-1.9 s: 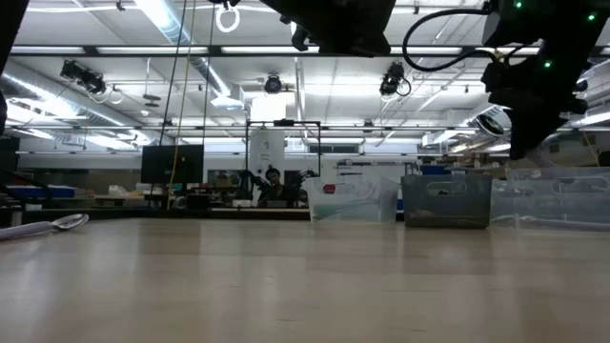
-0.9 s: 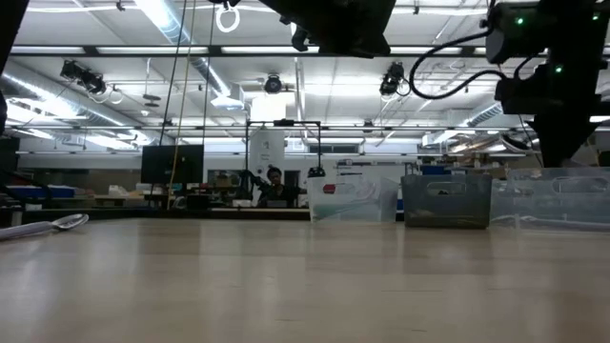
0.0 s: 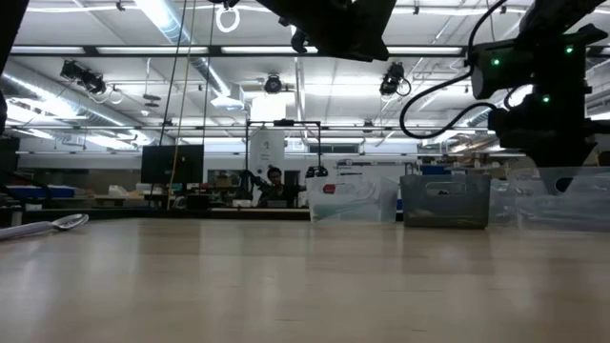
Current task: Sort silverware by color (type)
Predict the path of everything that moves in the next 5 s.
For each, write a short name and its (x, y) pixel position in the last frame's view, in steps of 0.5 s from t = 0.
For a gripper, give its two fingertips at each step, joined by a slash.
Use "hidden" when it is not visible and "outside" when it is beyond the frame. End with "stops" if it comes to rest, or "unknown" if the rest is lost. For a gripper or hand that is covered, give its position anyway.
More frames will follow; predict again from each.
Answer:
metal spoon with purple handle: (38, 228) (38, 228) (38, 228) (38, 228) (38, 228) (38, 228) (38, 228) (34, 228) (50, 228) (77, 228) (88, 229)
robot's left gripper: (372, 57)/(387, 56) (377, 70)/(392, 67) (343, 131)/(356, 128) (242, 169)/(255, 171) (138, 162)/(150, 171) (56, 175)/(66, 180) (27, 206)/(41, 207) (12, 222)/(41, 223) (42, 225)/(52, 226) (80, 219)/(81, 219) (103, 214)/(103, 214)
robot's right gripper: (554, 194)/(562, 192) (538, 187)/(547, 184) (488, 171)/(496, 169) (437, 136)/(443, 136) (407, 101)/(409, 104) (402, 96)/(405, 98) stops

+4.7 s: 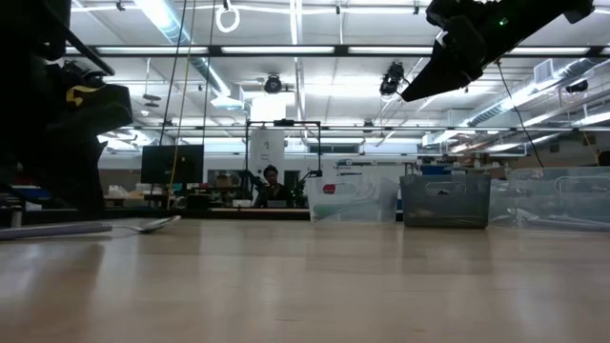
metal spoon with purple handle: (88, 229) (88, 229) (89, 229) (140, 212) (215, 192) (250, 207) (285, 221) (314, 232) (314, 232) (311, 229) (323, 218)
robot's left gripper: (100, 215)/(101, 215) (106, 212)/(111, 212) (106, 231)/(115, 234) (116, 232)/(120, 233) (246, 137)/(247, 137) (297, 130)/(299, 128) (314, 186)/(319, 182) (329, 225)/(329, 227) (327, 248)/(326, 249) (331, 228)/(331, 229) (343, 211)/(343, 211)
robot's right gripper: (403, 97)/(405, 99) (403, 97)/(405, 99) (403, 96)/(405, 99) (403, 96)/(405, 99) (401, 94)/(403, 96) (400, 90)/(402, 95) (400, 88)/(402, 95) (403, 84)/(404, 93) (404, 84)/(404, 92) (410, 93)/(410, 100) (413, 97)/(413, 103)

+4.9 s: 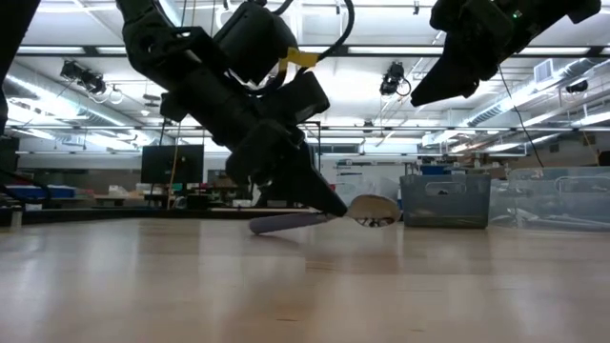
metal spoon with purple handle: (326, 216) (312, 225) (300, 232) (302, 231) (307, 227) (320, 214) (345, 186) (357, 167) (362, 155) (371, 157) (392, 168)
robot's left gripper: (344, 211)/(344, 211) (331, 226)/(330, 227) (323, 232)/(321, 236) (332, 226)/(333, 225) (325, 255)/(325, 256) (348, 205)/(348, 205) (363, 178)/(363, 178) (371, 161)/(371, 161) (379, 137)/(379, 137) (379, 138)/(379, 137) (372, 143)/(384, 134)
robot's right gripper: (413, 97)/(413, 104) (413, 96)/(413, 104) (412, 96)/(412, 103) (412, 95)/(412, 102) (412, 96)/(412, 103) (413, 97)/(413, 104) (439, 141)/(436, 144) (418, 164)/(416, 163) (400, 124)/(399, 126) (397, 123)/(397, 123) (410, 132)/(410, 132)

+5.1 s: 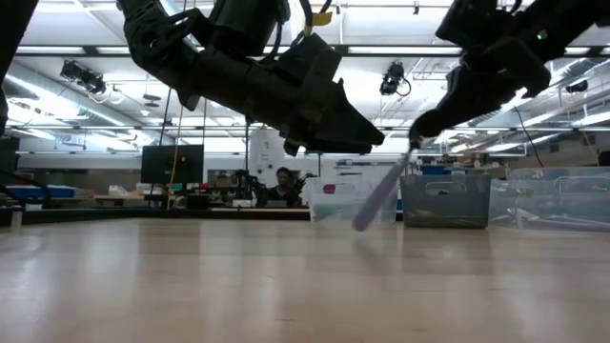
metal spoon with purple handle: (396, 171) (464, 149) (524, 134) (534, 134) (534, 136) (521, 130) (512, 137) (527, 163) (543, 176) (556, 198) (565, 220)
robot's left gripper: (371, 147)/(383, 138) (372, 151)/(384, 137) (372, 155)/(384, 139) (370, 158)/(382, 143) (368, 163)/(380, 149) (366, 166)/(378, 152) (366, 167)/(378, 153) (366, 167)/(377, 154) (364, 170)/(376, 156) stops
robot's right gripper: (420, 132)/(420, 132) (469, 110)/(468, 111) (526, 87)/(526, 88) (522, 104)/(522, 105) (521, 109)/(520, 110) (508, 97)/(507, 98) (511, 106)/(511, 107) (521, 140)/(521, 140) (530, 153)/(530, 154) (551, 173)/(551, 174) (538, 175)/(538, 178)

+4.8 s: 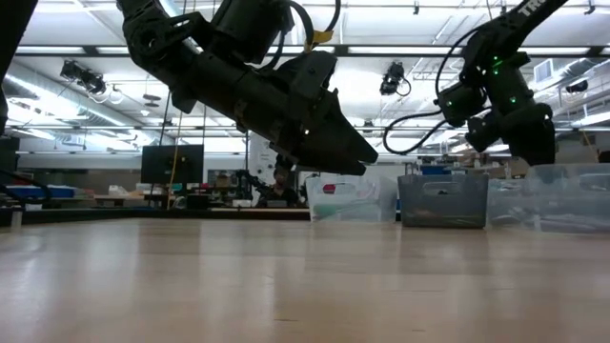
robot's left gripper: (364, 170)/(376, 157) (340, 135)/(347, 124) (288, 113)/(293, 102) (237, 101)/(241, 89) (207, 102)/(208, 90) (196, 117)/(199, 107) (182, 92)/(182, 82) (129, 66)/(105, 47) (118, 61)/(91, 40) stops
robot's right gripper: (549, 181)/(549, 183) (490, 157)/(491, 161) (452, 114)/(452, 119) (441, 72)/(439, 77) (457, 84)/(453, 90) (471, 96)/(466, 101) (477, 76)/(472, 81) (488, 55)/(481, 63) stops

